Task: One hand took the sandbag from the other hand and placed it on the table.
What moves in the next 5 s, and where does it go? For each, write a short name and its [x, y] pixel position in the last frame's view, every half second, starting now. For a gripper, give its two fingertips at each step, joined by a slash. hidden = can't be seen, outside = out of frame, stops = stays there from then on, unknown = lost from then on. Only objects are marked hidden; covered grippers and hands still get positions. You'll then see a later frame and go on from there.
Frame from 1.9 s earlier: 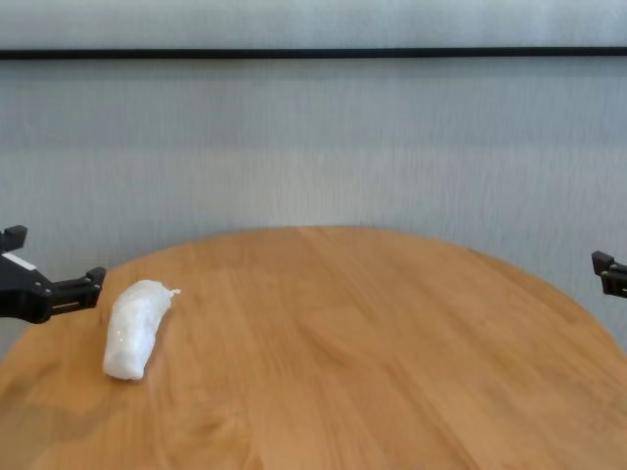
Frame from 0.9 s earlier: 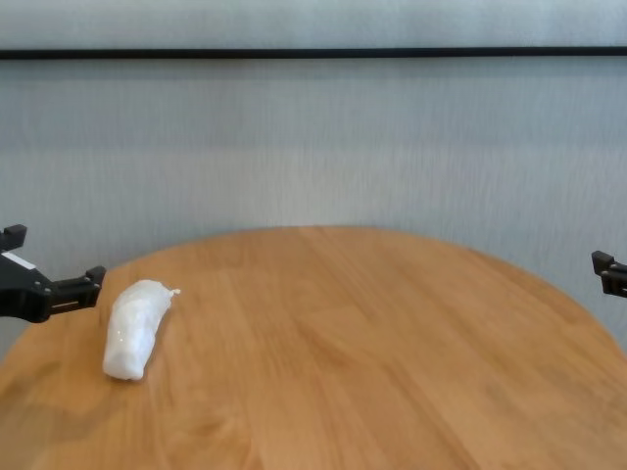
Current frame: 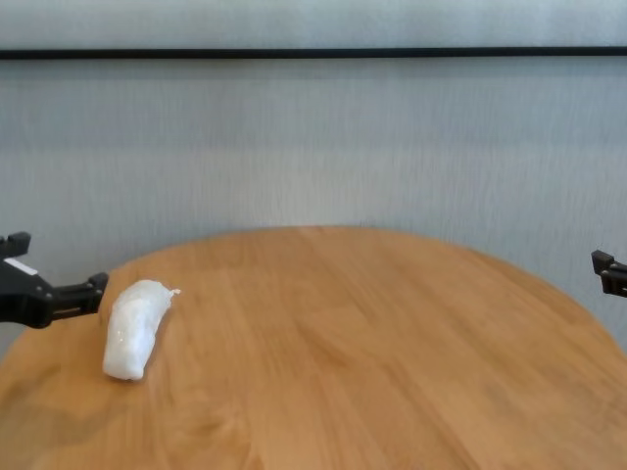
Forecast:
robot's left gripper: [31, 226]/[104, 262] [31, 255]/[104, 277] [28, 288]/[103, 296] [46, 290]/[121, 295] [76, 295]/[150, 300] [89, 310]/[161, 319] [96, 320]/[166, 330] [100, 321]/[169, 331] [101, 321]/[169, 333] [98, 318]/[166, 332] [98, 315]/[167, 330]

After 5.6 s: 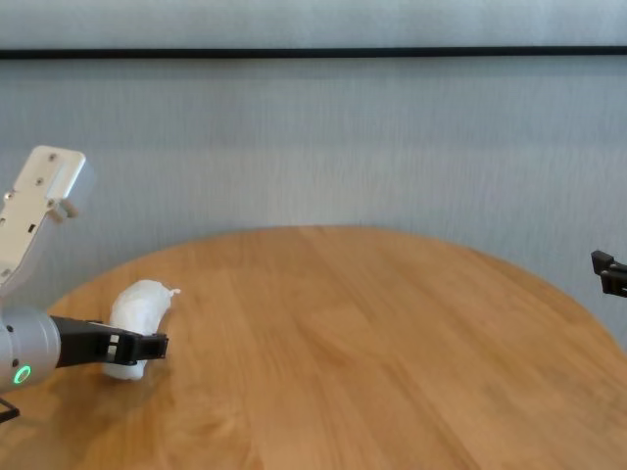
white plastic-wrapped sandbag: [135, 328] [137, 326] [139, 324] [140, 324] [140, 324] [143, 324] [155, 316] [180, 291] [211, 264] [244, 231] [276, 198]
robot's left gripper: [104, 317]/[161, 329] [113, 319]/[151, 327] [116, 320]/[147, 327] [118, 321]/[145, 326] [119, 321]/[144, 326] [121, 320]/[146, 326] [135, 311]/[159, 316] [157, 289]/[181, 294] [188, 258]/[212, 263] [219, 225]/[242, 229] [242, 193]/[265, 199]

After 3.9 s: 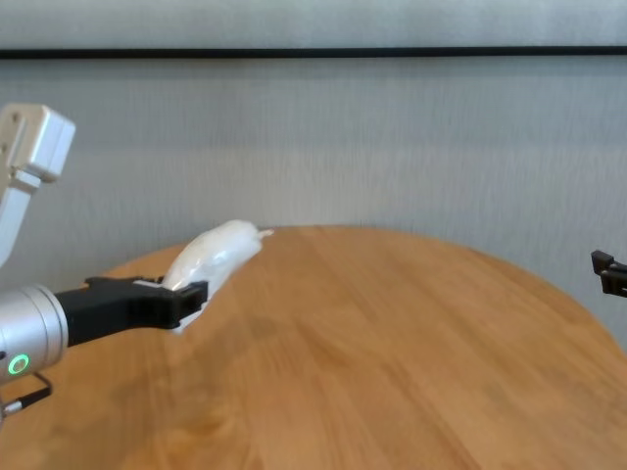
white plastic-wrapped sandbag: [205, 270] [237, 237] [269, 204] [302, 171] [318, 164] [334, 157] [341, 153] stops
robot's left gripper: [181, 265]/[205, 270] [213, 231]/[236, 236] [237, 199]/[260, 205] [264, 169]/[287, 176] [288, 154]/[312, 160] [299, 150]/[323, 157] stops

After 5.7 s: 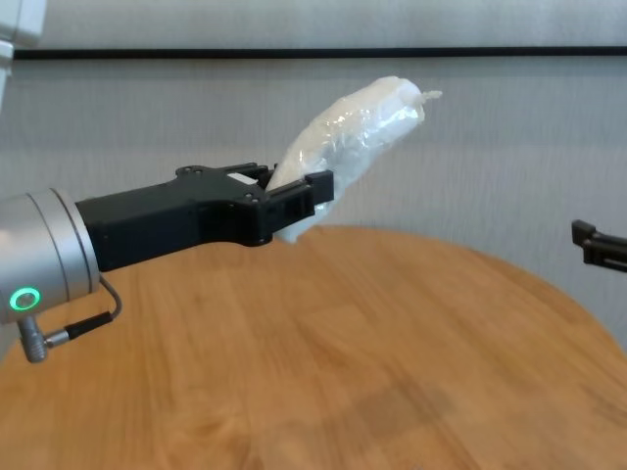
robot's right gripper: [569, 222]/outside [541, 170]/[608, 156] [517, 119]/[569, 137] [491, 82]/[525, 129] [461, 70]/[488, 126] [420, 70]/[447, 127] [385, 77]/[414, 133] [369, 86]/[399, 141] [356, 88]/[387, 143] [342, 87]/[374, 143] [336, 86]/[367, 142]

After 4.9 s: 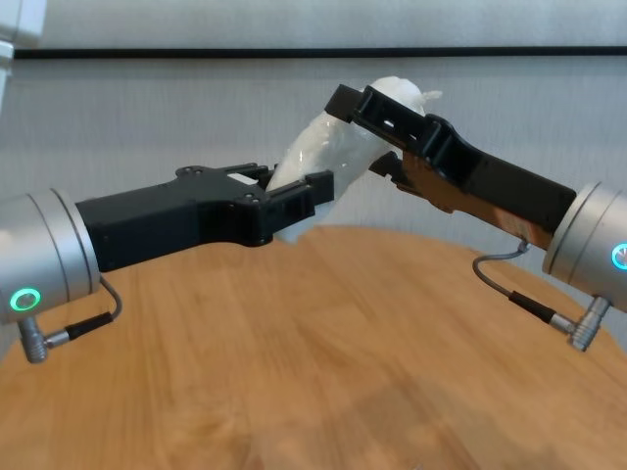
robot's left gripper: [301, 147]/[325, 154] [301, 147]/[325, 154] [300, 147]/[325, 154] [300, 147]/[325, 154] [301, 147]/[325, 154] [301, 147]/[325, 154] [301, 147]/[325, 154] [301, 147]/[325, 154] [301, 147]/[325, 154] [299, 146]/[328, 154] [291, 143]/[339, 157]
robot's right gripper: [336, 86]/[367, 142] [336, 87]/[366, 141] [339, 93]/[362, 135] [342, 98]/[361, 131] [342, 98]/[361, 131] [342, 98]/[361, 131] [342, 98]/[361, 131] [342, 98]/[361, 131] [342, 98]/[361, 131] [344, 95]/[362, 129] [349, 92]/[367, 127]

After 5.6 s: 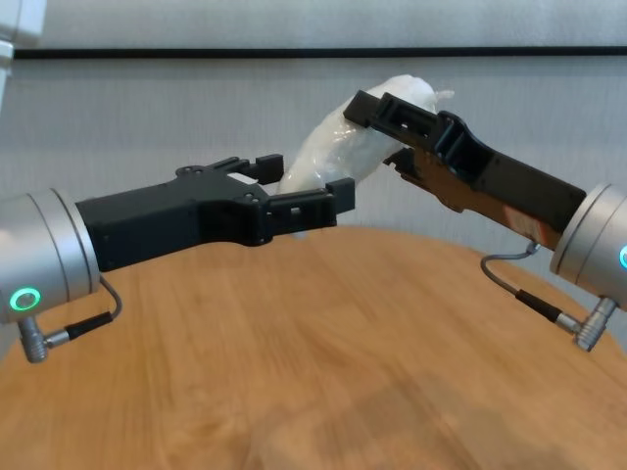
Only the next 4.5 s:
white plastic-wrapped sandbag: [352, 149] [355, 153] [367, 157] [400, 181] [431, 204] [458, 223] [479, 245] [498, 265] [517, 284] [536, 304]
robot's left gripper: [284, 141]/[348, 160] [286, 139]/[351, 159] [277, 140]/[342, 157] [259, 140]/[324, 152] [239, 145]/[305, 156] [223, 148]/[290, 158] [193, 143]/[263, 150] [171, 140]/[243, 147] stops
robot's right gripper: [355, 94]/[372, 129] [360, 98]/[377, 132] [374, 106]/[391, 139] [404, 129]/[423, 159] [434, 162]/[455, 188] [457, 184]/[480, 208] [478, 202]/[502, 225] [493, 229]/[520, 250] [510, 247]/[540, 267] [524, 263]/[556, 281]

